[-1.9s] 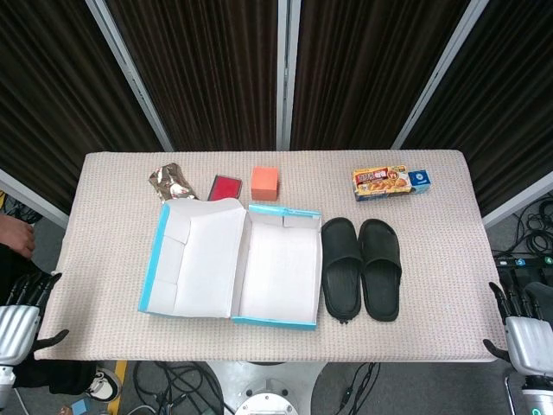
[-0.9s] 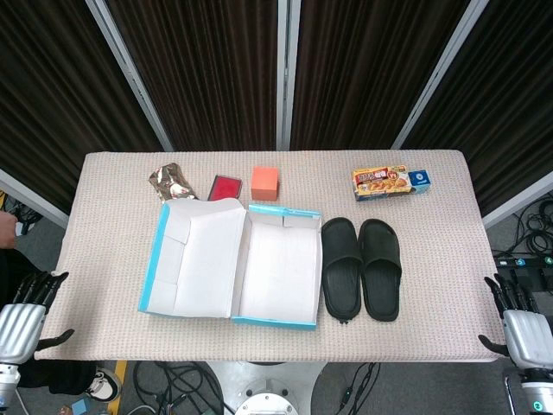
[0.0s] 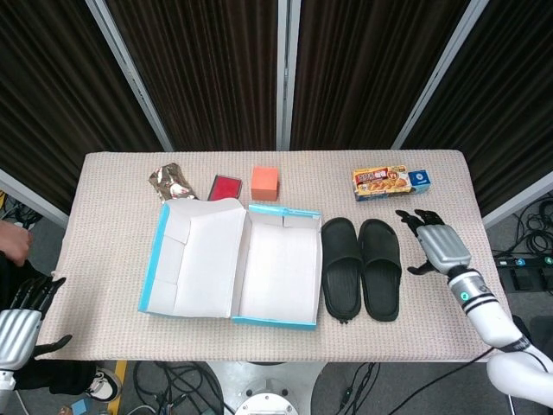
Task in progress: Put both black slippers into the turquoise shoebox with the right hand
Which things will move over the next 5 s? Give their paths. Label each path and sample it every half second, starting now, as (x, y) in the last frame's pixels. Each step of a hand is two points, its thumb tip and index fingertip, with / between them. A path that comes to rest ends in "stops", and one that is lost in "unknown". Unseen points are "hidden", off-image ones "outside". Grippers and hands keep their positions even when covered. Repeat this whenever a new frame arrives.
black slipper: (341, 268) (341, 268) (341, 268) (341, 268) (341, 268) (341, 269) (341, 270) (342, 268) (360, 255) (356, 239) (298, 247)
left robot hand: (71, 336)/(65, 278) (67, 339)/(59, 281) (61, 340)/(53, 282) (55, 340)/(45, 282) (50, 342)/(39, 283) (48, 343)/(37, 284) (49, 343)/(38, 284) (51, 344)/(40, 285) (54, 344)/(45, 286) (57, 344)/(48, 286) (53, 344)/(42, 285)
right robot hand: (408, 269)/(396, 211) (365, 265)/(353, 212) (356, 262)/(340, 221) (354, 261)/(336, 221) (352, 260)/(334, 222) (351, 260)/(336, 226) (352, 260)/(341, 232) (352, 259)/(342, 230) (373, 251)/(358, 210) (378, 239)/(361, 190) (323, 251)/(308, 200)

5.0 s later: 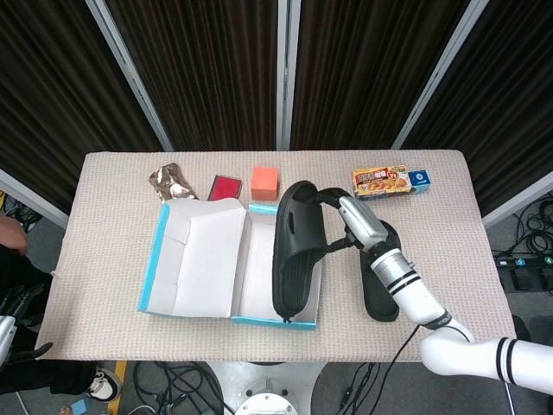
black slipper: (298, 247) (273, 250) (254, 255) (246, 261) (247, 260) (254, 258) (258, 258) stops
left robot hand: (53, 344)/(42, 285) (47, 342)/(35, 284) (42, 342)/(29, 284) (39, 342)/(25, 284) (37, 342)/(24, 285) (39, 343)/(25, 285) (40, 343)/(26, 285) (40, 344)/(26, 285) (41, 344)/(27, 285) (43, 342)/(30, 284) (45, 340)/(32, 281)
right robot hand: (323, 251)/(308, 200) (296, 252)/(284, 206) (275, 255)/(265, 212) (267, 260)/(256, 219) (266, 260)/(257, 220) (272, 261)/(263, 221) (277, 261)/(265, 221) (278, 263)/(266, 222) (279, 263)/(265, 219) (281, 263)/(270, 211) (302, 254)/(295, 195)

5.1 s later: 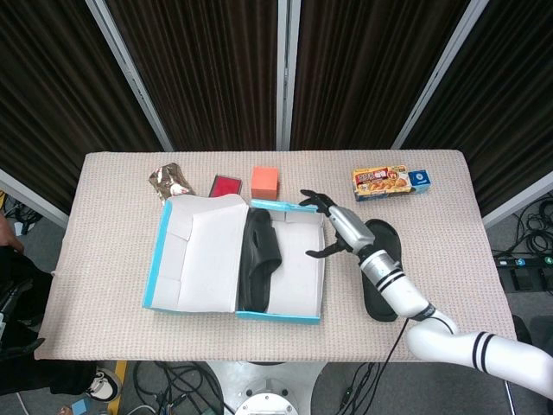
right robot hand: (306, 252)/(301, 192) (386, 243)/(381, 176) (406, 260)/(397, 205) (404, 265)/(392, 214) (397, 267)/(380, 217) (393, 264)/(373, 222) (391, 262)/(370, 225) (390, 261)/(372, 228) (390, 261)/(377, 231) (391, 260)/(378, 231) (400, 257)/(384, 221)
human hand: (19, 242)/(22, 252) (22, 243)/(26, 253) (23, 243)/(27, 253) (26, 243)/(29, 254) (27, 242)/(29, 254) stops

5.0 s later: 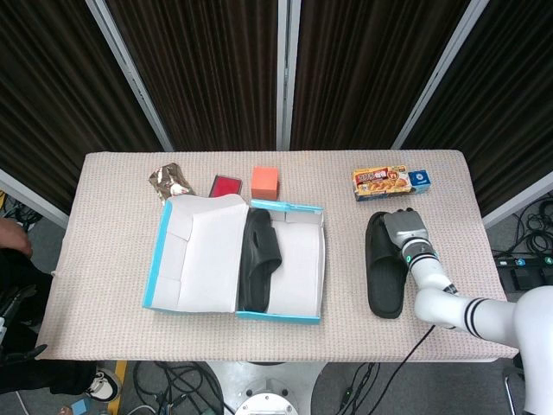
black slipper: (386, 265) (391, 246) (341, 241) (312, 246) (300, 253) (296, 255) (297, 259) (302, 262) stops
left robot hand: (47, 346)/(35, 287) (53, 345)/(43, 286) (48, 345)/(37, 286) (45, 344)/(32, 285) (41, 344)/(27, 284) stops
right robot hand: (400, 257)/(384, 221) (408, 245)/(397, 200) (362, 245)/(350, 195) (333, 248)/(320, 201) (319, 252)/(305, 208) (316, 252)/(299, 212) (316, 255)/(300, 217) (318, 259)/(302, 221) (318, 259)/(294, 213) (305, 261)/(286, 203) (288, 271)/(262, 219)
human hand: (29, 239)/(30, 256) (26, 226)/(25, 246) (26, 227)/(26, 248) (25, 223)/(25, 244) (21, 222)/(21, 242) (10, 227)/(12, 240) (16, 225)/(17, 240) (25, 220)/(25, 243) (29, 224)/(29, 247) (35, 230)/(37, 262) (40, 238)/(29, 262)

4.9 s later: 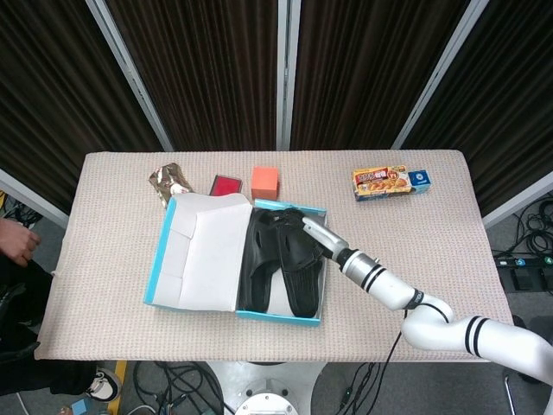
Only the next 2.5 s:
right robot hand: (289, 268)/(263, 215) (284, 280)/(260, 231) (281, 275)/(263, 219) (316, 267)/(299, 207) (435, 305)/(429, 249) (475, 342)/(476, 285)
human hand: (40, 239)/(29, 263) (39, 236)/(32, 261) (37, 247)/(38, 264) (29, 239)/(27, 252) (30, 235)/(33, 247) (29, 234)/(32, 246)

